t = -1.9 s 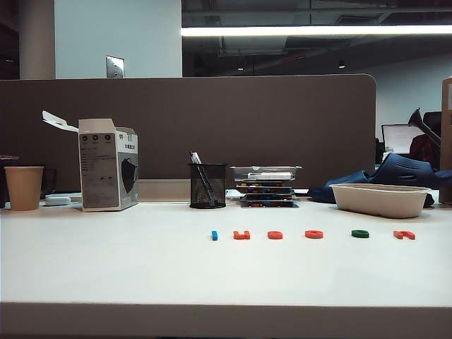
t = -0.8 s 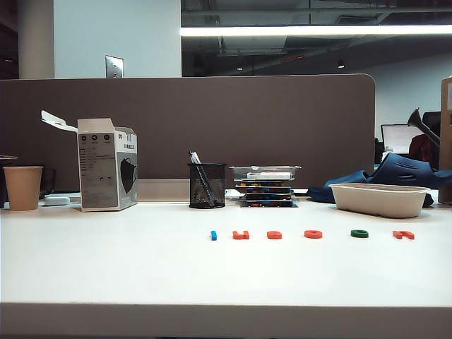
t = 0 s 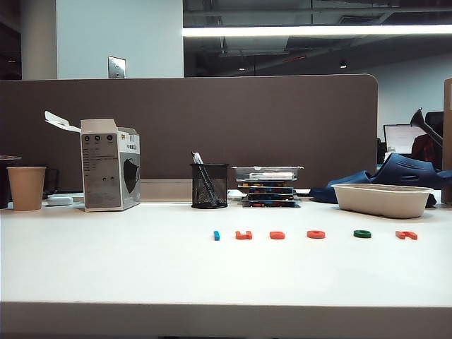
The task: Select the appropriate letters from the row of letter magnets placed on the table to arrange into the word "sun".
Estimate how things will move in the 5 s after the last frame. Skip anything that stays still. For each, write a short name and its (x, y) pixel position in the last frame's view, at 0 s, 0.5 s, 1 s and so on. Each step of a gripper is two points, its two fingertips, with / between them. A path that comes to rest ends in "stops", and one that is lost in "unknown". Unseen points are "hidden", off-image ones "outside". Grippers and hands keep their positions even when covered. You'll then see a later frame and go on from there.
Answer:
robot's right gripper: outside outside outside outside outside (340, 35)/(352, 40) (265, 156)/(297, 163) (256, 215)/(289, 218) (260, 229)/(293, 230) (260, 239)/(293, 239) (258, 240)/(284, 241)

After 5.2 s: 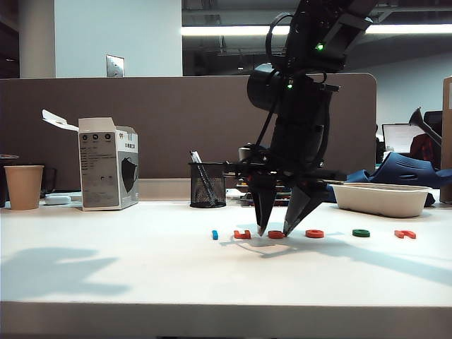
red letter s magnet: (275, 234) (273, 234) (272, 223) (269, 202) (253, 213) (210, 252) (206, 253) stops
robot's right gripper: (258, 240)/(283, 241) (264, 241)/(277, 242) (263, 241)/(277, 241) (260, 205)/(273, 206) (251, 208)/(268, 210) (201, 250)/(220, 252) (185, 252)/(234, 257) (190, 182)/(245, 190) (217, 207)/(267, 213) (220, 232)/(269, 235) (225, 235)/(260, 237)

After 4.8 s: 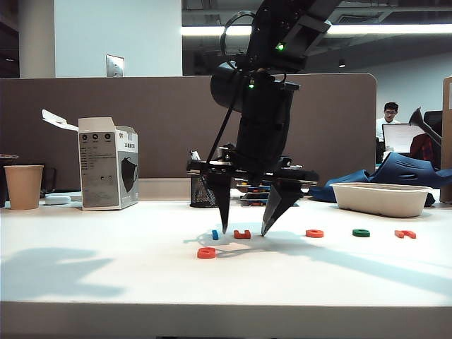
red letter u magnet: (242, 234) (247, 234) (251, 235) (252, 235) (260, 199) (261, 213) (268, 242) (265, 253) stops
robot's right gripper: (223, 233)/(262, 236) (225, 238)/(259, 239) (240, 240)/(256, 240) (240, 239)/(256, 239) (255, 181)/(272, 182) (249, 211)/(269, 211) (265, 259)/(286, 258) (253, 252)/(274, 252) (243, 249)/(279, 250) (323, 187)/(363, 185) (382, 218)/(423, 216)

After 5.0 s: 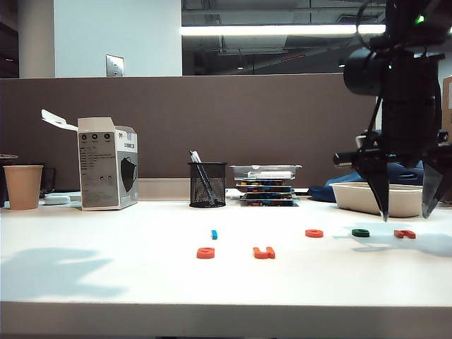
red letter n magnet: (405, 234) (405, 234) (405, 234) (408, 234) (411, 234) (415, 234) (414, 231) (411, 217) (390, 210) (348, 218) (343, 245)
robot's right gripper: (383, 221)/(424, 218) (382, 236)/(422, 233) (385, 237)/(418, 237) (389, 238)/(420, 238) (399, 238)/(430, 239) (404, 239)/(424, 239) (405, 239)/(423, 239) (404, 235)/(422, 237) (367, 198)/(386, 201) (332, 218)/(351, 221) (330, 253)/(350, 256)

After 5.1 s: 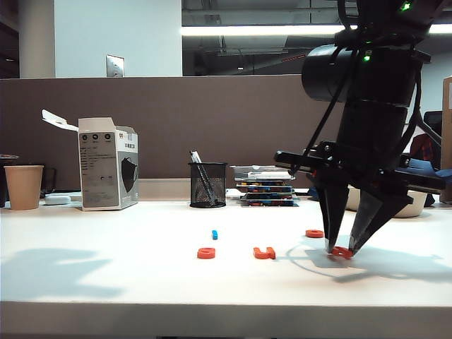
robot's right gripper: (328, 252)/(349, 256) (325, 252)/(347, 256) (317, 243)/(350, 249) (310, 154)/(338, 158) (426, 73)/(428, 73) outside outside outside outside outside outside

